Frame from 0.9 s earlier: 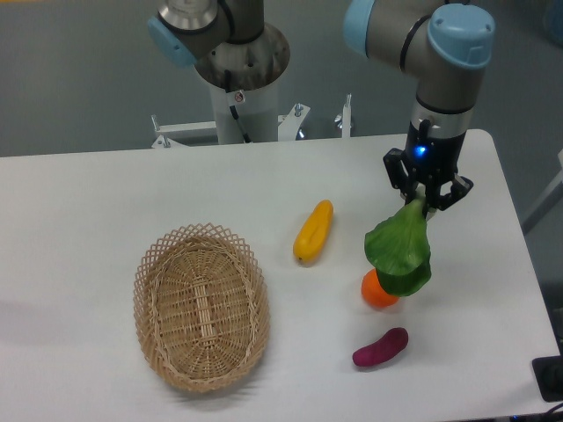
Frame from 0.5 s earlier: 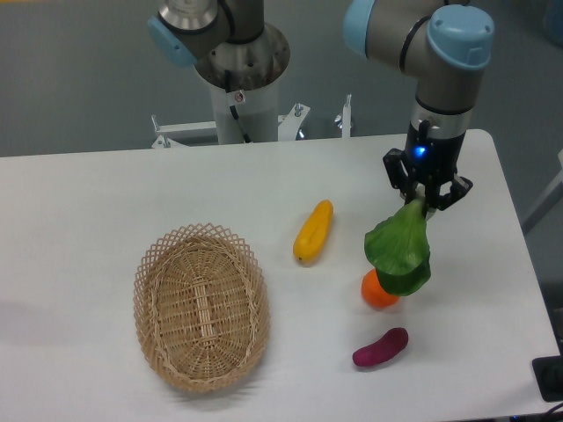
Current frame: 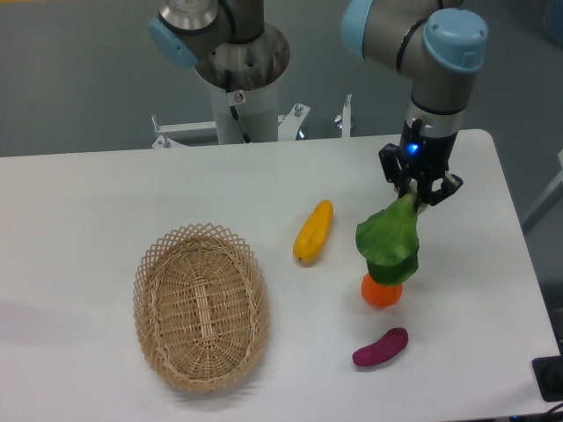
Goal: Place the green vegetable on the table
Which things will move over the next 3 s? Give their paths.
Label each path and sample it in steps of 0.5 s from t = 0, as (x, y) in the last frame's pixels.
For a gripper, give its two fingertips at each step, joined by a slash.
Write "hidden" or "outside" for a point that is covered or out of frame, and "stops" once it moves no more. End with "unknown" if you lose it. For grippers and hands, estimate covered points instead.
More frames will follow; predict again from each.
green leafy bok choy: (391, 237) (390, 226) (401, 228) (408, 233) (414, 236) stops
gripper: (419, 210)/(403, 201) (417, 205)/(403, 194) (437, 207)/(425, 196) (434, 212)/(421, 200) (451, 213)/(418, 186) (503, 198)/(457, 178) (529, 162)/(478, 142)

